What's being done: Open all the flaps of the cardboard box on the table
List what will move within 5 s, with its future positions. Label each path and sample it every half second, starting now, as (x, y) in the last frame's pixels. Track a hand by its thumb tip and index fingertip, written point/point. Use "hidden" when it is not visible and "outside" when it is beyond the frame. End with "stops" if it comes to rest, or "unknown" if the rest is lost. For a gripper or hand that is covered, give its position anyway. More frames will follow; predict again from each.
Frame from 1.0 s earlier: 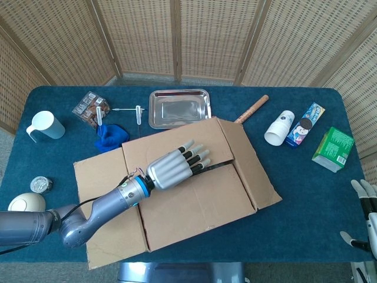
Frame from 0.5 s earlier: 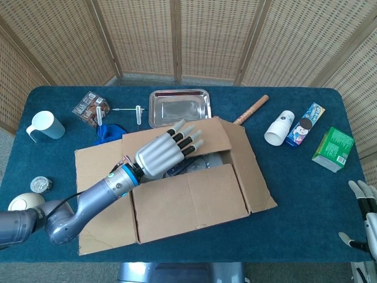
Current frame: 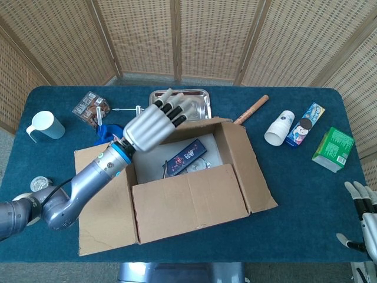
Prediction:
left robot hand: (174, 133)/(194, 110) (150, 109)/(171, 71) (141, 106)/(157, 75) (154, 144)/(174, 108) (164, 175)/(182, 147) (174, 186)/(187, 163) (182, 197)/(194, 173) (188, 204)/(206, 180) (196, 229)/(222, 205) (205, 244)/(238, 216) (207, 256)/(242, 227)
right robot hand: (337, 234)/(346, 183) (336, 235)/(343, 183) (335, 236)/(341, 185) (335, 236)/(340, 185) (334, 237)/(340, 185) stops

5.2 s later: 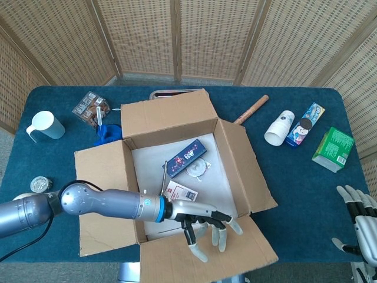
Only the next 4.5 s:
cardboard box: (184, 183) (184, 183) (184, 183) (184, 183) (184, 183) (178, 180) (174, 177) stops
dark blue slim box: (184, 158) (184, 158) (184, 158) (184, 158) (184, 158) (184, 154) (184, 150) stops
metal spoon: (163, 188) (163, 188) (163, 188) (163, 188) (163, 188) (159, 181) (157, 175) stops
small white card box: (181, 195) (181, 195) (181, 195) (181, 195) (181, 195) (176, 190) (173, 186) stops
left robot hand: (207, 261)/(242, 233) (204, 255)/(235, 228) (191, 237)/(218, 208) (164, 220)/(186, 192) (155, 186)/(172, 159) (160, 165)/(172, 141) (165, 155)/(176, 130) (157, 150)/(168, 119) (117, 145)/(126, 109) (64, 172)/(66, 134)
right robot hand: (332, 239)/(338, 187) (334, 239)/(340, 187) (335, 240)/(340, 187) (334, 240)/(340, 188) (334, 239)/(339, 187) (334, 238)/(339, 186) (332, 238)/(337, 186) (332, 238)/(337, 187) (336, 229)/(344, 179) (336, 221)/(347, 172)

